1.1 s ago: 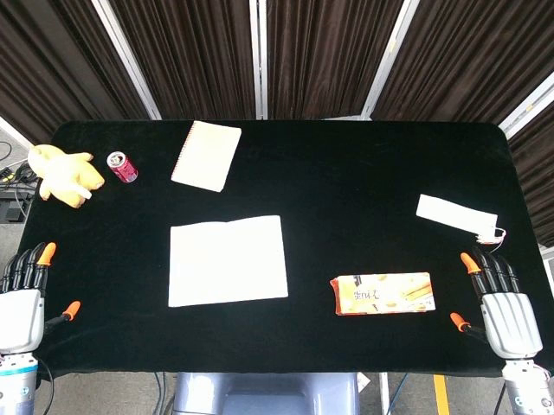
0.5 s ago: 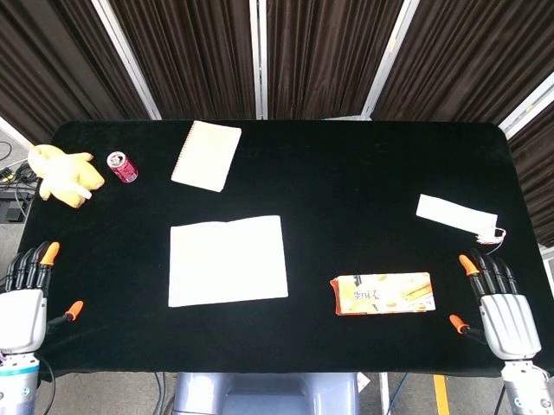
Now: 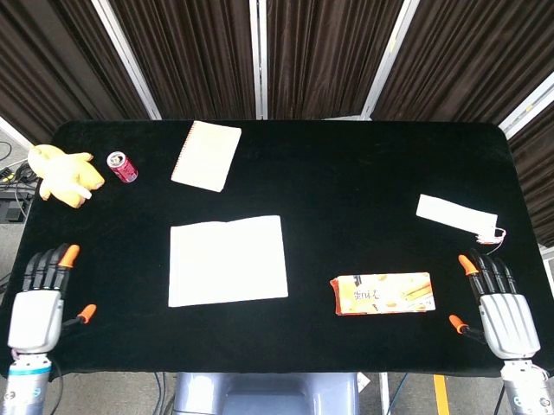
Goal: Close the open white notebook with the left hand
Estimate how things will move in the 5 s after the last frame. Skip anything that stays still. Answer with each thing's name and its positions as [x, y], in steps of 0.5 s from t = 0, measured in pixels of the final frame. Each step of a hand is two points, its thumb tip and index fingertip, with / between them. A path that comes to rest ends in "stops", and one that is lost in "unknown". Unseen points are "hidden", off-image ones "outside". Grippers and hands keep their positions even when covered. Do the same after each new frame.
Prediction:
white notebook: [228, 261] [228, 261] [228, 261] [228, 261] [228, 261] [227, 261] [225, 258] [228, 255] [240, 254] [247, 255] [248, 258]
left hand: [94, 306]/[76, 246] [138, 310]/[142, 259] [169, 312]/[177, 261] [179, 308]/[191, 260] [185, 309]/[199, 262] [185, 304]/[196, 258] [186, 297]/[199, 254] [190, 289]/[205, 245] [204, 277]/[220, 232] [214, 271]/[229, 229] [215, 270]/[229, 228]

